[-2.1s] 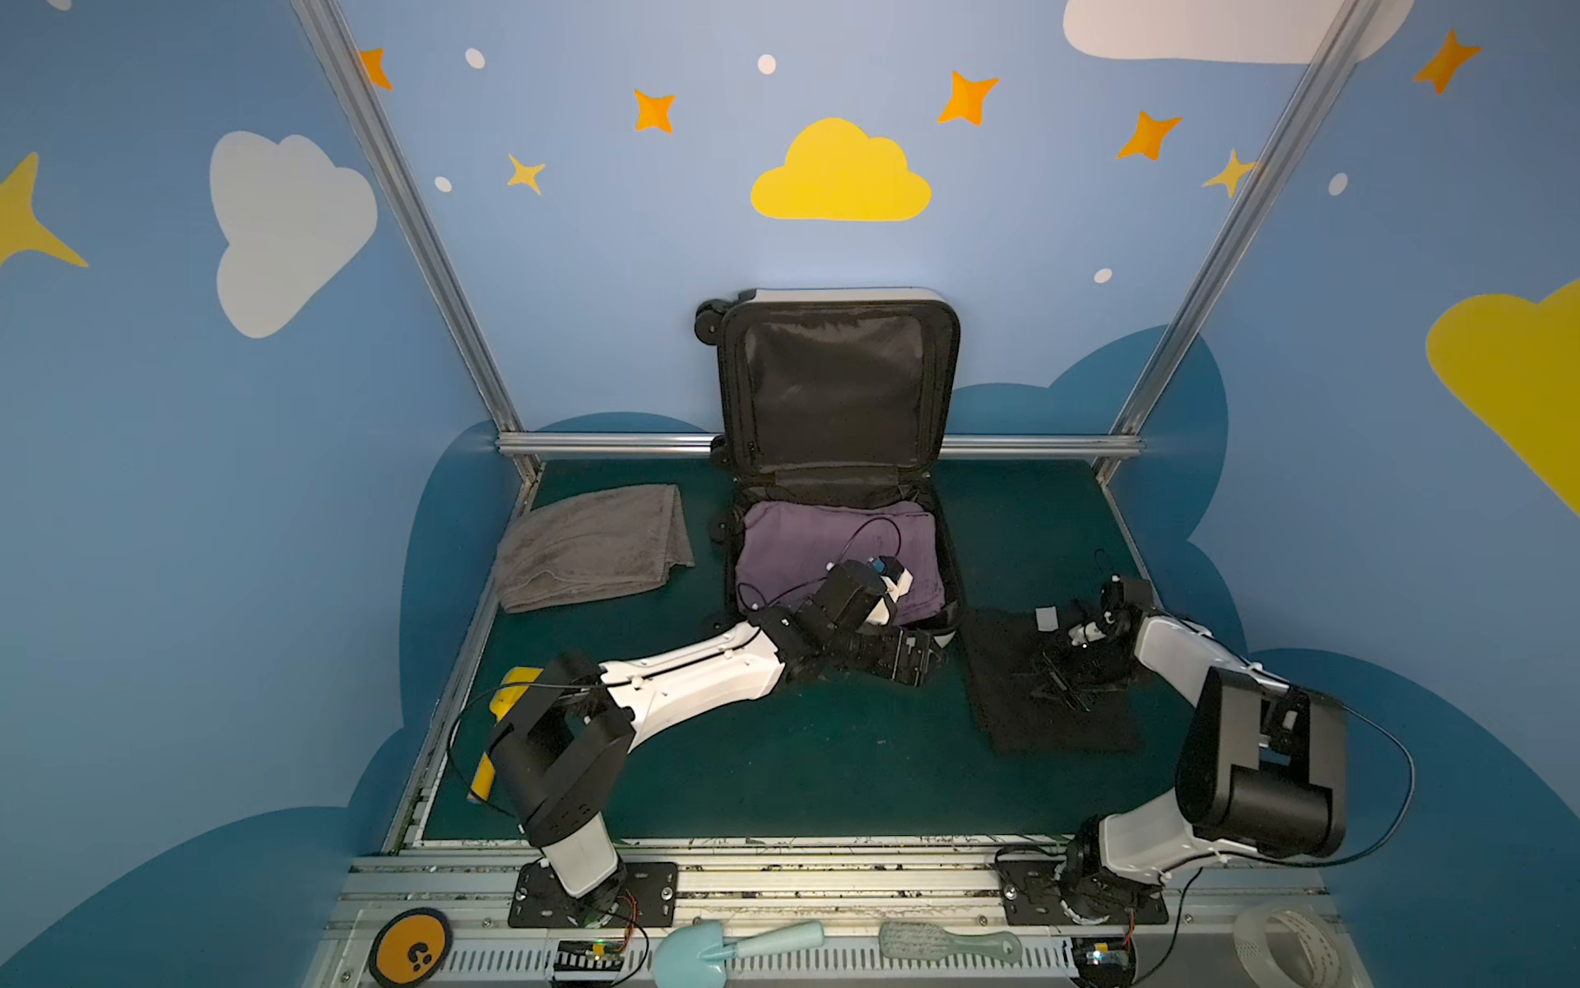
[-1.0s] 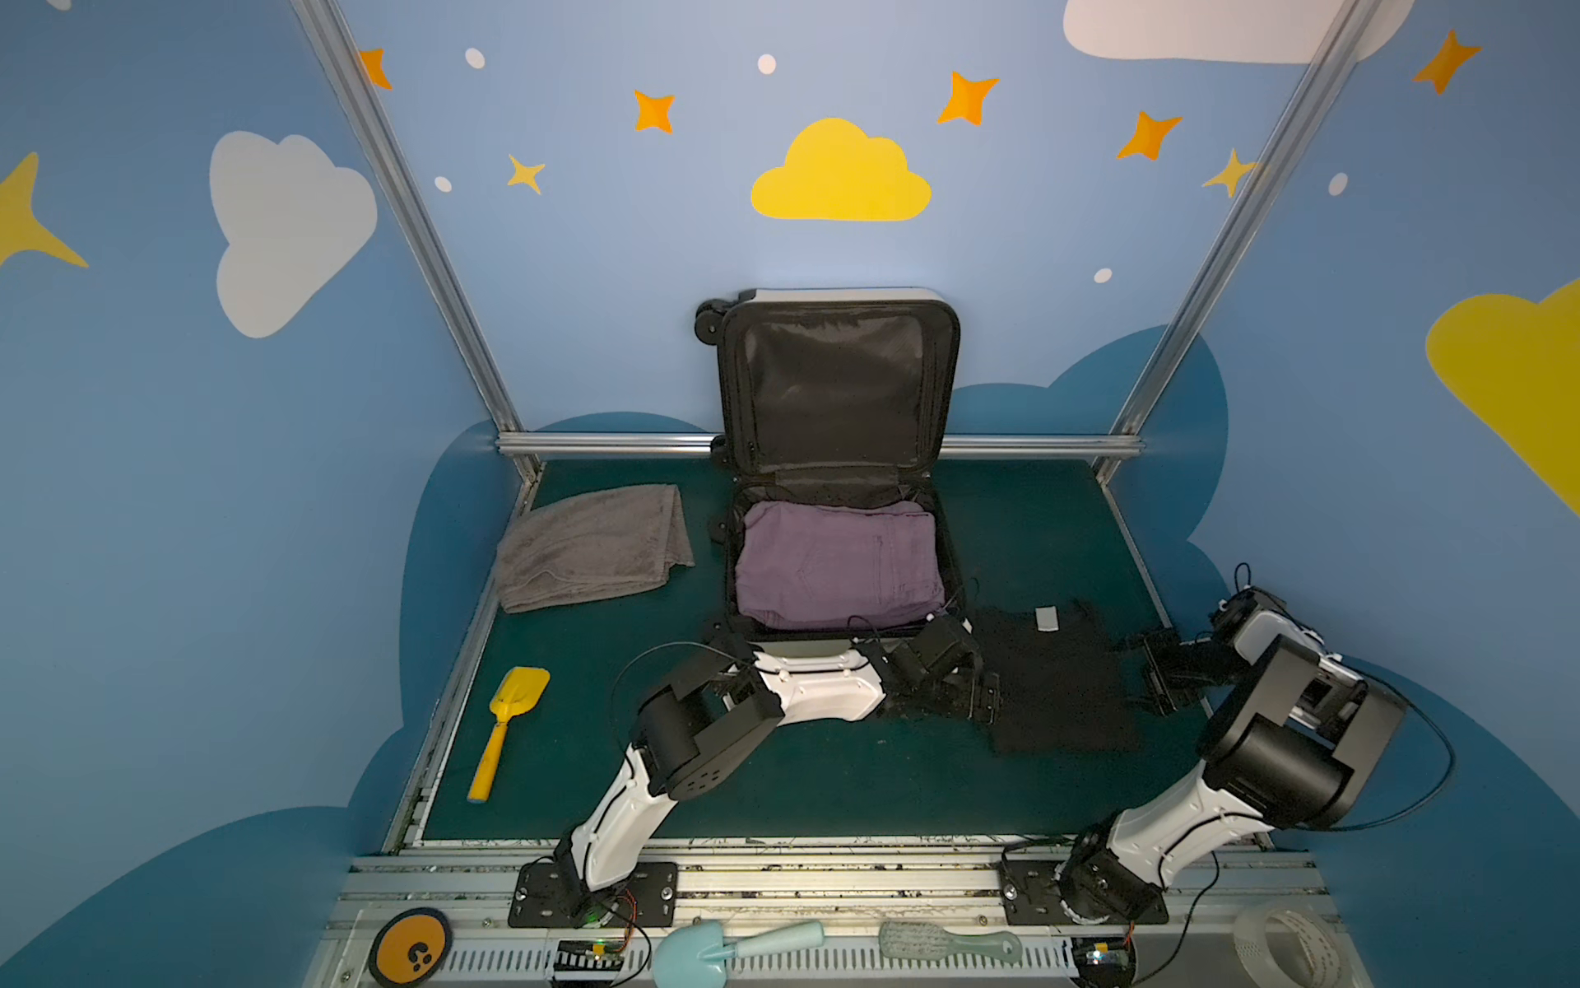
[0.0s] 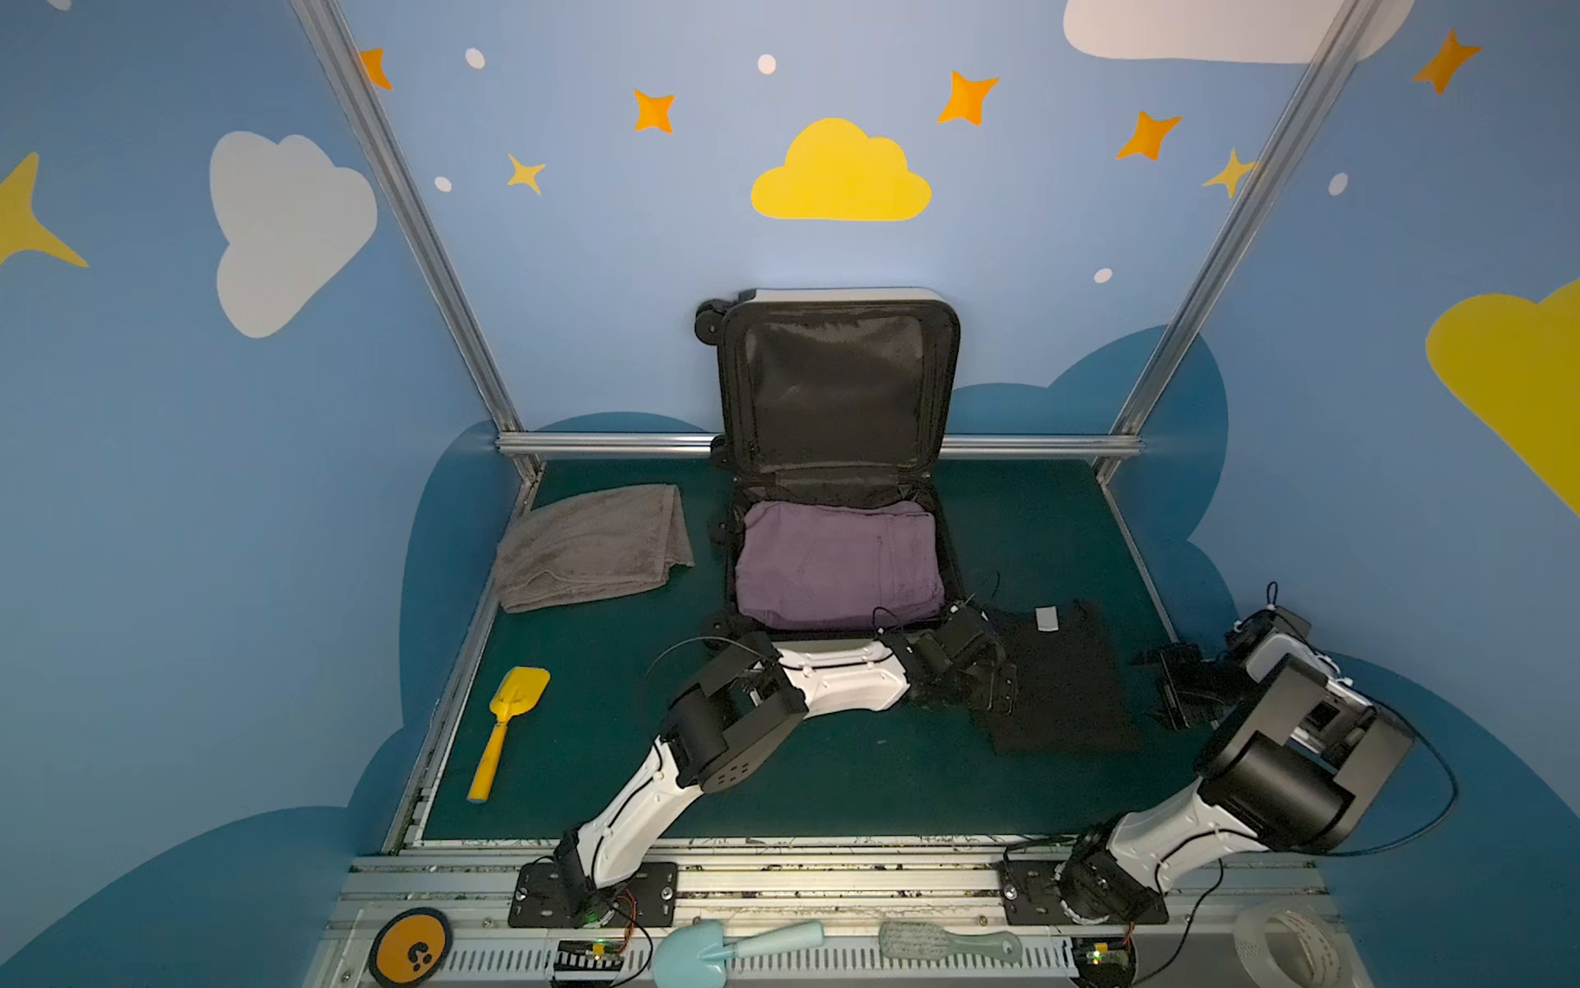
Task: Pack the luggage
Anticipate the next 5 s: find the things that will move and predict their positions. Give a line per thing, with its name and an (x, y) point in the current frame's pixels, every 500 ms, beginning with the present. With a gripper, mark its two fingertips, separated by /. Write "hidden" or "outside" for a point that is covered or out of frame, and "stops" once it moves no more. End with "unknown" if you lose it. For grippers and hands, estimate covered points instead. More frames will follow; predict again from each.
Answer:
black folded shirt: (1049, 679) (1047, 677) (1039, 674) (1051, 659) (1062, 643) (995, 599) (909, 549) (869, 545) (842, 553) stops
left gripper: (1020, 679)/(1017, 701) (1010, 682)/(1007, 701) (997, 682)/(995, 699) (1016, 645)/(1013, 660) (1036, 608)/(1031, 620) (958, 568)/(954, 580) (857, 527)/(854, 539) (813, 534)/(810, 546) (783, 553)/(780, 566) (797, 514)/(792, 537) (816, 530)/(811, 557)
right gripper: (1131, 659)/(1145, 716) (1111, 662)/(1123, 706) (1101, 667)/(1106, 684) (1103, 653)/(1108, 668) (1106, 640)/(1110, 653) (1044, 591)/(1048, 603) (966, 533)/(969, 545) (934, 530)/(936, 542) (913, 541)/(916, 553) (911, 512)/(916, 537) (897, 534)/(904, 563)

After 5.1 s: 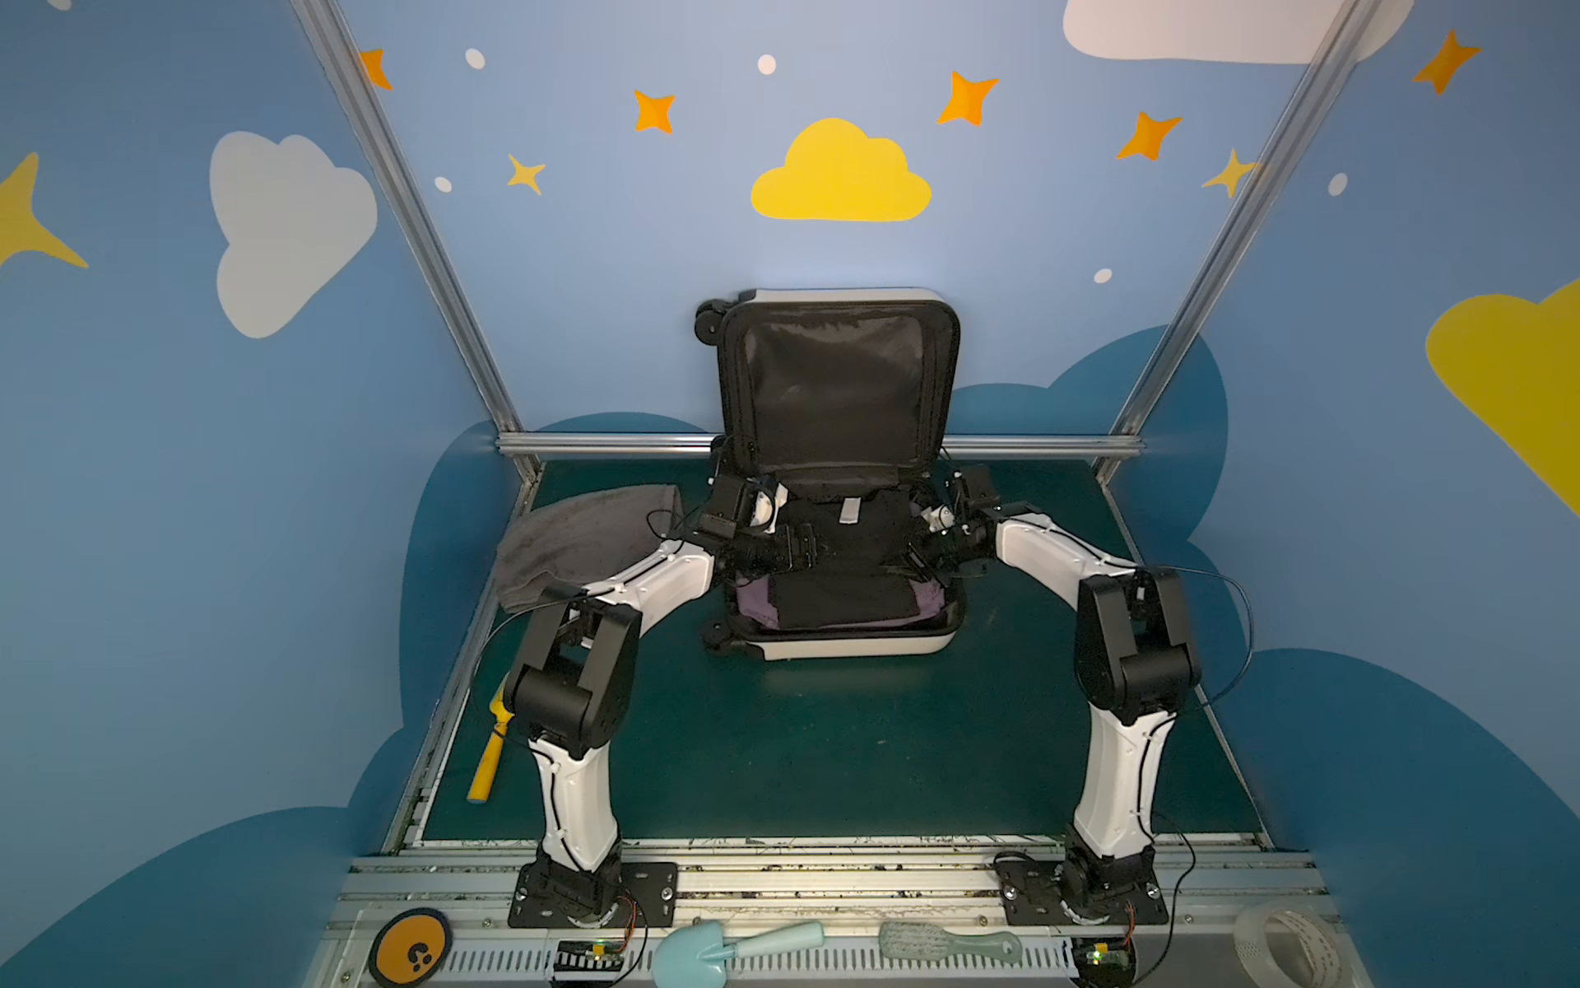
gray folded towel: (592, 546) (592, 546) (592, 546) (592, 546) (592, 546) (592, 546) (592, 548) (610, 558) (644, 534) (678, 504) (711, 454)
left gripper: (820, 536)/(815, 563) (771, 520)/(767, 547) (722, 503)/(719, 530) (700, 512)/(697, 542) (708, 526)/(704, 556) (707, 534)/(700, 560) (689, 536)/(684, 556) (679, 546)/(676, 561) (678, 518)/(675, 533) (683, 484)/(681, 499) (718, 422)/(716, 435)
right gripper: (894, 541)/(901, 571) (914, 526)/(920, 554) (935, 510)/(938, 538) (925, 515)/(927, 544) (869, 543)/(874, 571) (872, 543)/(876, 571) (872, 543)/(876, 571) (869, 546)/(874, 573) (854, 553)/(860, 579) (841, 554)/(848, 579) (834, 534)/(844, 561)

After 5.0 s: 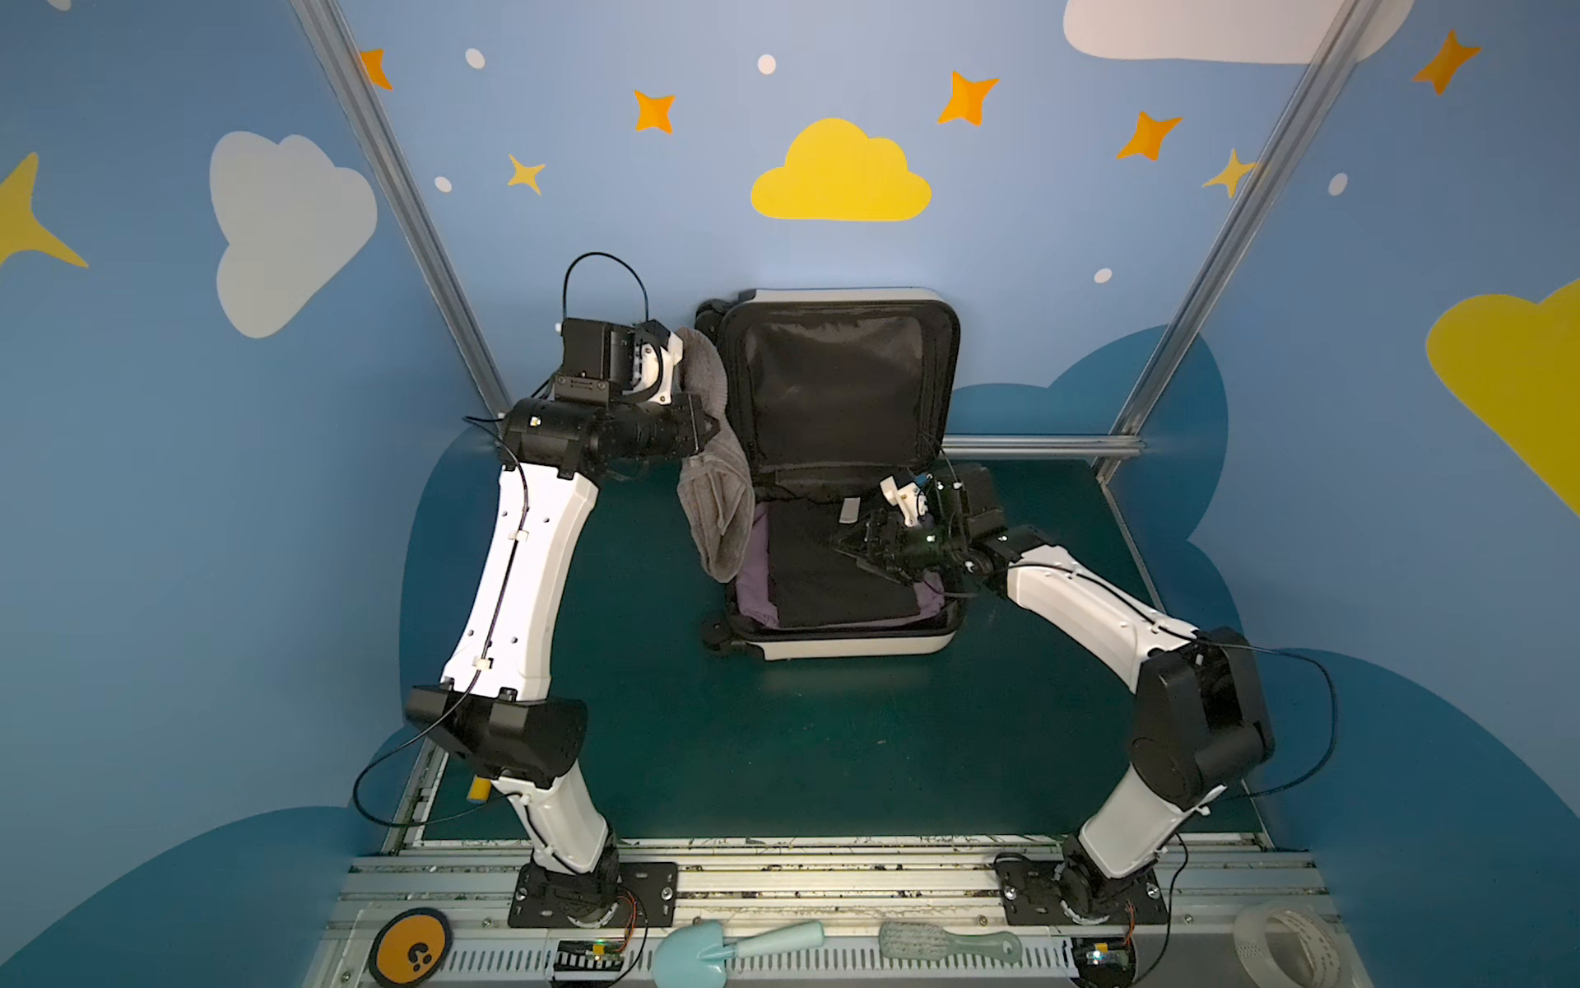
gray folded towel: (711, 454) (746, 436) (776, 421) (792, 408) (805, 399) (813, 405) (821, 415) (839, 434) (859, 485) (855, 537) (839, 553)
left gripper: (718, 422)/(716, 435) (752, 395)/(750, 405) (780, 375)/(777, 385) (794, 364)/(792, 373) (805, 352)/(805, 362) (815, 358)/(815, 368) (822, 372)/(822, 382) (834, 397)/(833, 407) (834, 457)/(833, 467) (810, 516)/(810, 526) (785, 541)/(787, 551)
right gripper: (834, 534)/(844, 561) (836, 506)/(840, 541) (836, 484)/(835, 524) (840, 477)/(833, 518) (853, 478)/(834, 522) (864, 483)/(846, 520) (885, 492)/(876, 513) (921, 498)/(917, 511) (941, 513)/(939, 525) (926, 540)/(927, 551) (926, 563)/(931, 576)

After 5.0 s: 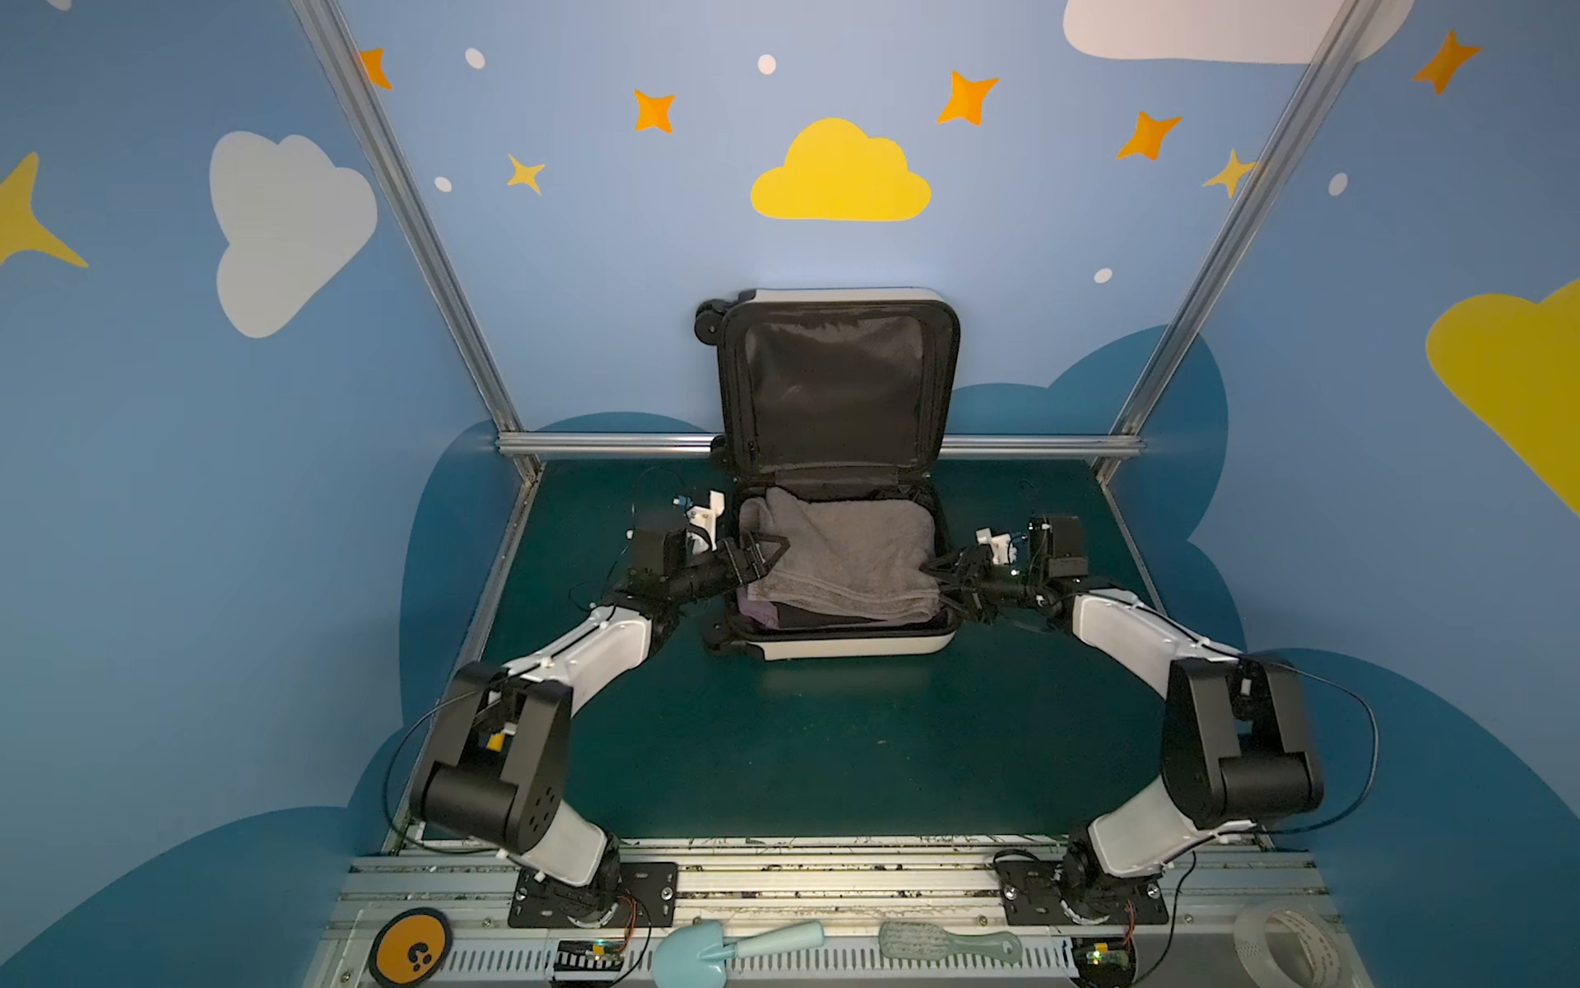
left gripper: (785, 541)/(787, 551) (763, 494)/(773, 514) (812, 524)/(824, 541) (793, 521)/(803, 539) (795, 493)/(804, 510) (801, 497)/(810, 513) (782, 460)/(791, 479) (750, 407)/(760, 430) (730, 398)/(740, 424) stops
right gripper: (926, 563)/(931, 576) (926, 524)/(936, 546) (887, 558)/(902, 575) (901, 543)/(915, 561) (909, 499)/(920, 518) (898, 500)/(908, 518) (907, 476)/(919, 495) (937, 467)/(946, 492) (949, 491)/(951, 521) (929, 495)/(933, 524) (917, 496)/(922, 525)

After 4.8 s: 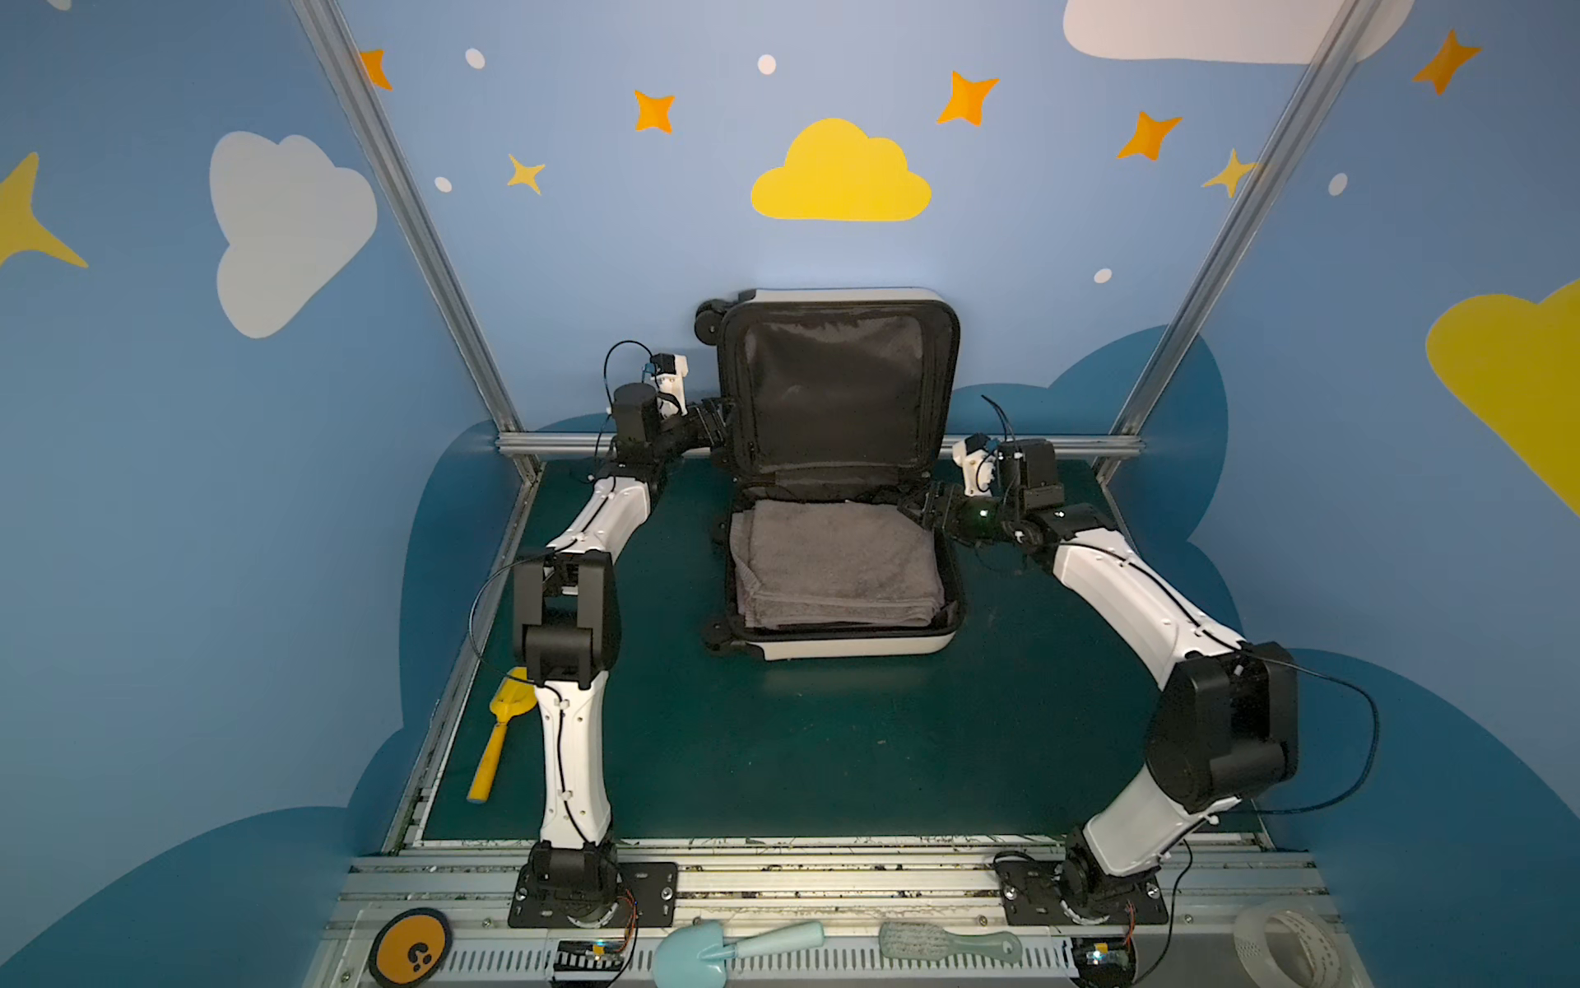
white wheeled suitcase with black lining: (837, 474) (837, 474) (835, 472) (832, 471) (832, 474) (834, 483) (841, 517) (839, 548) stops
left gripper: (731, 403)/(738, 427) (733, 404)/(738, 424) (731, 405)/(736, 420) (725, 410)/(730, 425) (724, 418)/(729, 433) (726, 436)/(731, 451) (717, 513)/(727, 536) (674, 608)/(694, 640) (696, 551)/(711, 585) (711, 492)/(711, 526) (723, 513)/(721, 546)
right gripper: (918, 496)/(923, 526) (915, 495)/(920, 524) (911, 492)/(916, 521) (911, 488)/(916, 518) (911, 487)/(916, 517) (918, 484)/(923, 514) (987, 527)/(984, 561) (1030, 568)/(1034, 598) (975, 600)/(987, 622) (945, 662)/(960, 684) (939, 654)/(955, 676)

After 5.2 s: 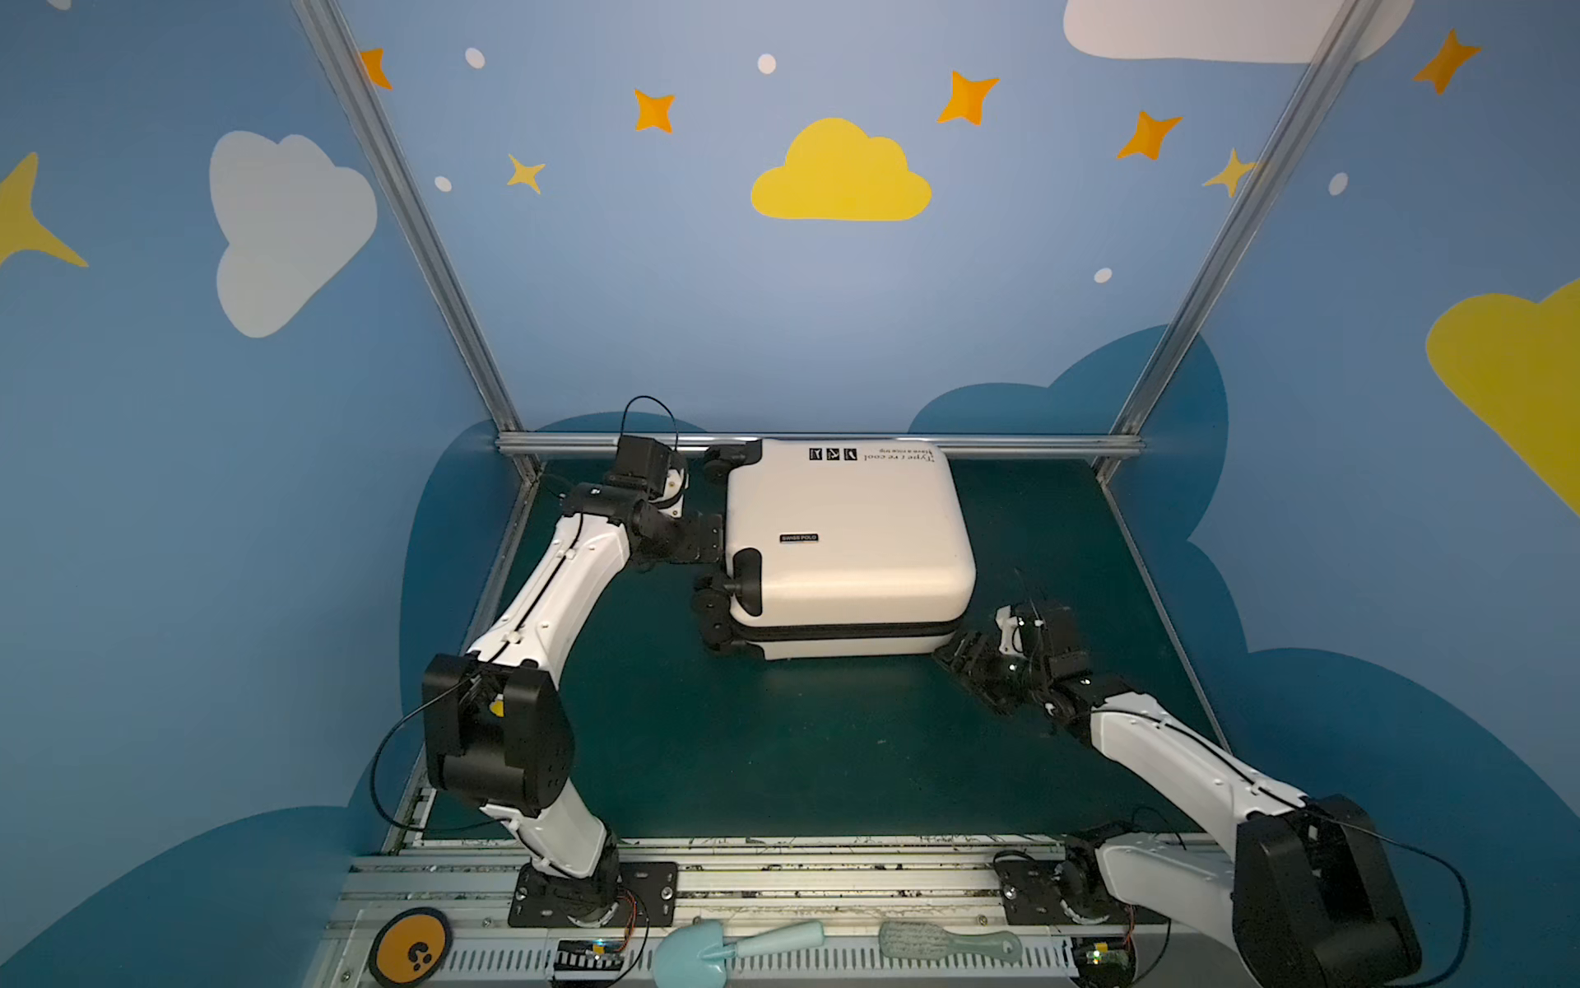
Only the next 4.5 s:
white wheeled suitcase with black lining: (839, 548) (842, 548) (849, 560) (849, 571) (849, 571) (848, 572) (843, 574) (854, 578) stops
left gripper: (728, 524)/(726, 556) (741, 546)/(733, 580) (785, 599)/(773, 631) (802, 577)/(792, 609) (758, 474)/(758, 504) (729, 449)/(729, 476) (735, 490)/(732, 519) (746, 530)/(742, 558) (731, 525)/(732, 554) (717, 525)/(721, 556)
right gripper: (936, 650)/(953, 672) (938, 647)/(955, 669) (966, 617)/(982, 640) (990, 587)/(1003, 612) (1001, 595)/(1016, 620) (985, 598)/(1002, 625) (967, 561)/(981, 588) (965, 535)/(980, 564) (969, 543)/(985, 570) (948, 605)/(963, 636)

